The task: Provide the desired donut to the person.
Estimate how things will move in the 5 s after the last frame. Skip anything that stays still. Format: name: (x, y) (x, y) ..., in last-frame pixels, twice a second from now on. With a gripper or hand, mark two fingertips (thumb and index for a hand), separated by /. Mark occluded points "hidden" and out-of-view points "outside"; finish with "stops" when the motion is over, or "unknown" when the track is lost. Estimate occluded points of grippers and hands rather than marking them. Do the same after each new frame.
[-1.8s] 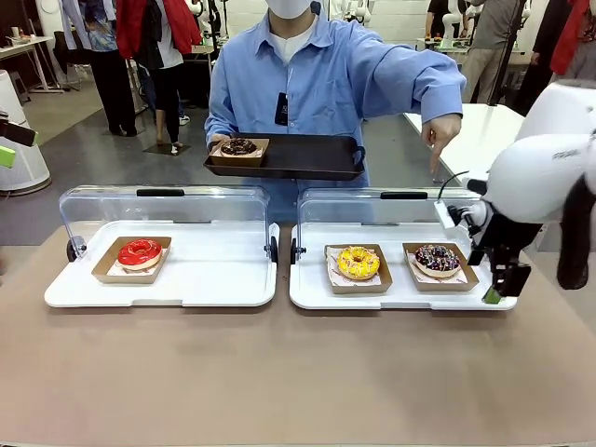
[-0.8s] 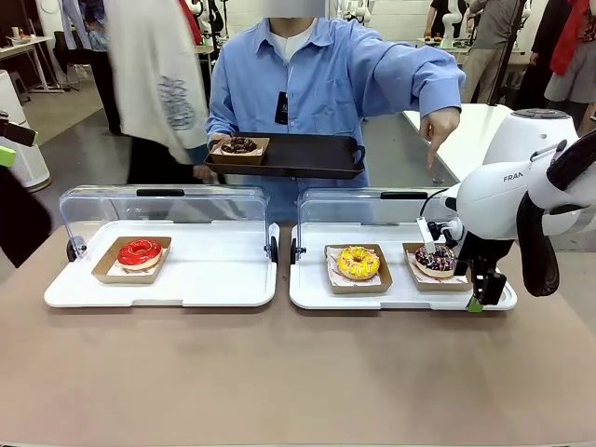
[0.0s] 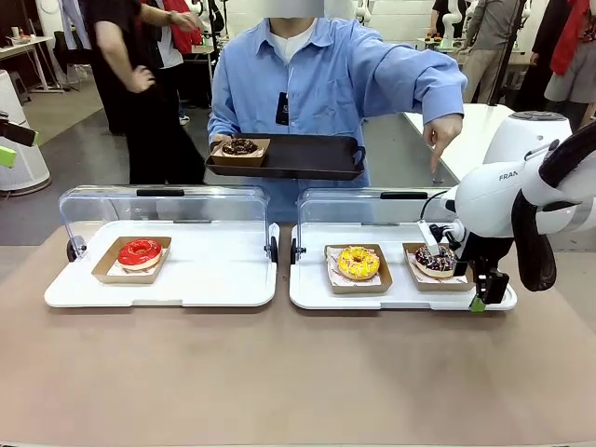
chocolate sprinkle donut in cardboard box: (440, 266) (440, 266) (440, 266) (440, 266) (440, 266) (441, 266) (441, 265) (452, 271) (479, 256) (506, 219) (505, 206)
hand on the right: (428, 143)/(433, 174) (429, 144)/(433, 174) (429, 146)/(432, 175) (430, 146)/(434, 176) (425, 140)/(431, 152) (399, 146)/(400, 156) (368, 149)/(369, 167) (355, 145)/(360, 164) (354, 142)/(360, 162) (355, 141)/(361, 160) (357, 136)/(364, 156)
robot's right gripper: (459, 277)/(476, 309) (460, 270)/(473, 301) (459, 267)/(472, 296) (462, 270)/(474, 298) (464, 286)/(466, 291) (464, 284)/(467, 292) (465, 288)/(465, 288) (475, 286)/(475, 286) (517, 278)/(517, 278) (554, 235)/(554, 236) (546, 218)/(546, 218)

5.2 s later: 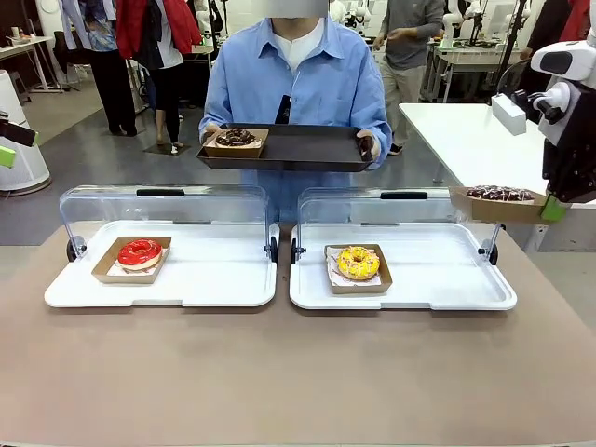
chocolate sprinkle donut in cardboard box: (503, 204) (503, 204) (503, 204) (502, 199) (500, 175) (442, 113) (328, 129) (327, 128) (332, 130) (325, 141) (326, 150)
black serving tray: (286, 147) (286, 160) (288, 177) (287, 175) (287, 175) (287, 173) (288, 171) (287, 170) stops
chocolate nut-topped donut in cardboard box: (236, 143) (228, 157) (229, 175) (226, 173) (226, 173) (226, 171) (227, 170) (226, 168) stops
hand on the left: (220, 129)/(210, 146) (208, 142)/(200, 160) (207, 155)/(198, 174) (206, 154)/(197, 172) (206, 154)/(197, 172) (206, 152)/(197, 170) (207, 150)/(197, 169) (206, 149)/(197, 167) stops
hand on the right: (358, 134)/(365, 154) (366, 141)/(375, 164) (369, 156)/(379, 181) (368, 156)/(377, 180) (368, 156)/(377, 180) (370, 153)/(378, 178) (371, 151)/(379, 176) (371, 149)/(378, 175) stops
robot's right gripper: (548, 216)/(549, 217) (549, 216)/(550, 217) (549, 216)/(550, 217) (549, 216)/(550, 217) (547, 186)/(547, 187) (474, 127)/(474, 127) (358, 143)/(358, 143) (352, 144)/(352, 145) (361, 141)/(361, 142) (346, 155)/(346, 156) (349, 161)/(349, 161)

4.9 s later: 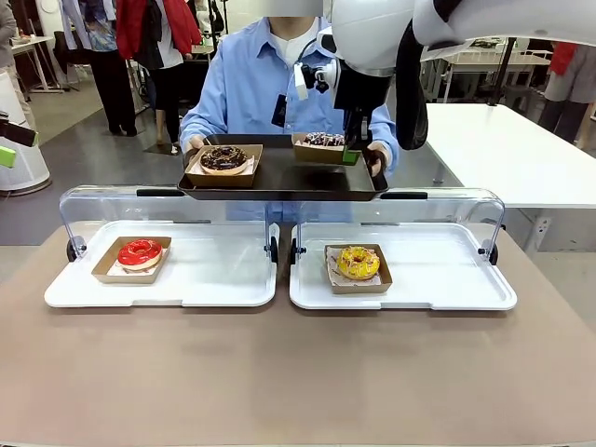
chocolate sprinkle donut in cardboard box: (325, 148) (330, 159) (329, 164) (329, 165) (329, 165) (328, 165) (324, 166) (322, 161) (356, 143) (392, 125) (419, 110)
black serving tray: (283, 168) (283, 167) (282, 167) (282, 168) (282, 168) (280, 168) (277, 169) (277, 165) (317, 150) (362, 135) (406, 121)
chocolate nut-topped donut in cardboard box: (223, 165) (223, 164) (223, 165) (223, 165) (223, 165) (222, 166) (218, 167) (217, 162) (271, 150) (332, 138) (401, 126)
hand on the left: (203, 146)/(194, 165) (204, 146)/(195, 164) (202, 146)/(193, 165) (202, 146)/(193, 165) (203, 147)/(194, 165) (201, 147)/(192, 165) (197, 149)/(187, 167) (196, 145)/(186, 163) (242, 138)/(242, 156) (296, 132)/(305, 148) (371, 126)/(384, 139)
hand on the right: (368, 146)/(374, 172) (369, 146)/(374, 172) (368, 147)/(373, 173) (368, 147)/(372, 173) (367, 147)/(372, 173) (363, 147)/(370, 172) (359, 148)/(367, 172) (356, 145)/(364, 170) (374, 128)/(385, 146) (391, 111)/(405, 124) (400, 99)/(413, 107)
robot's right gripper: (347, 159)/(347, 160) (351, 170)/(351, 171) (351, 164)/(355, 183) (350, 156)/(355, 182) (351, 155)/(356, 181) (368, 148)/(377, 174) (445, 146)/(465, 175) (496, 161)/(512, 191) stops

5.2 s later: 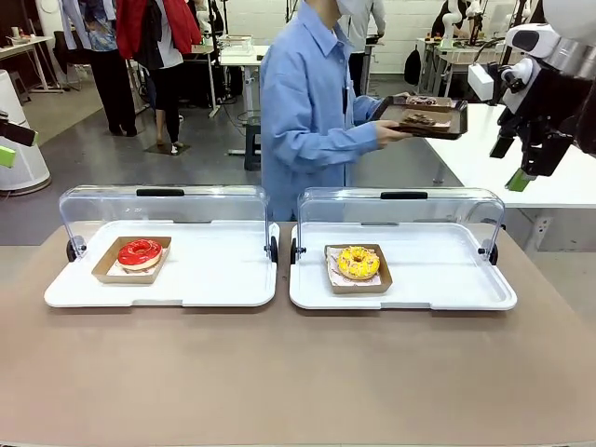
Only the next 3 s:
chocolate sprinkle donut in cardboard box: (426, 104) (441, 106) (458, 120) (475, 133) (492, 146) stops
black serving tray: (419, 116) (449, 116) (468, 131) (488, 145) (508, 159) stops
chocolate nut-topped donut in cardboard box: (424, 121) (463, 122) (485, 137) (506, 152) (528, 168) stops
hand on the left: (399, 124)/(412, 135) (445, 127)/(454, 134) (471, 144)/(481, 152) (497, 161)/(507, 170) (523, 178)/(533, 187) stops
hand on the right: (403, 94)/(414, 102) (413, 97)/(424, 105) (431, 110)/(440, 117) (449, 122)/(455, 129) (468, 135)/(471, 142) stops
robot's right gripper: (497, 158)/(513, 188) (480, 168)/(508, 193) (484, 169)/(509, 189) (503, 168)/(529, 188) (516, 167)/(543, 187) stops

